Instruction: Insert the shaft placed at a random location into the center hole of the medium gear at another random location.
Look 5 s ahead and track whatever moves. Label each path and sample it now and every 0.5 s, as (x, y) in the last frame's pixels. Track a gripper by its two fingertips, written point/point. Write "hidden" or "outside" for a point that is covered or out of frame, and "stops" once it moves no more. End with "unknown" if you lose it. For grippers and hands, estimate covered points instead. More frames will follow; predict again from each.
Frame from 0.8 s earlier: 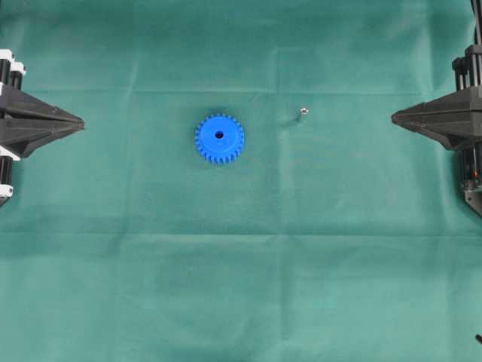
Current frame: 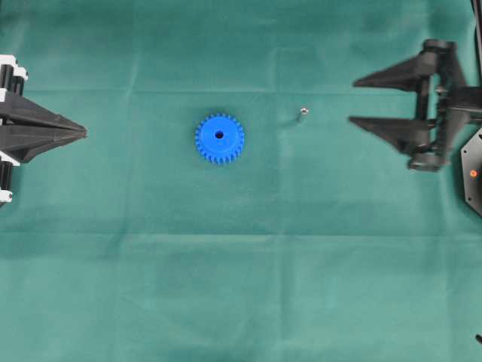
small metal shaft: (303, 115) (303, 115) (303, 115) (302, 115) (303, 111) (306, 103) (284, 109) (257, 117) (230, 125) (220, 127) (217, 131)
robot's right gripper: (343, 123)/(348, 74) (303, 132)/(310, 92) (293, 129)/(302, 93) (295, 117)/(297, 106) (295, 114)/(297, 107) (299, 100)/(300, 94) (297, 99)/(298, 93) (257, 115)/(258, 108) (219, 128)/(220, 121) (206, 127)/(207, 120) (208, 132)/(208, 125)

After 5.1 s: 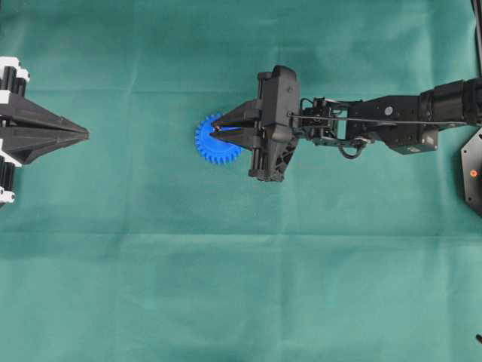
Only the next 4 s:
robot's right gripper: (207, 132)/(208, 126) (207, 131)/(207, 124) (207, 124)/(207, 117) (209, 130)/(210, 123) (210, 135)/(210, 128) (209, 136)/(209, 129) (207, 150)/(211, 115) (207, 142)/(212, 98) (221, 142)/(225, 99)

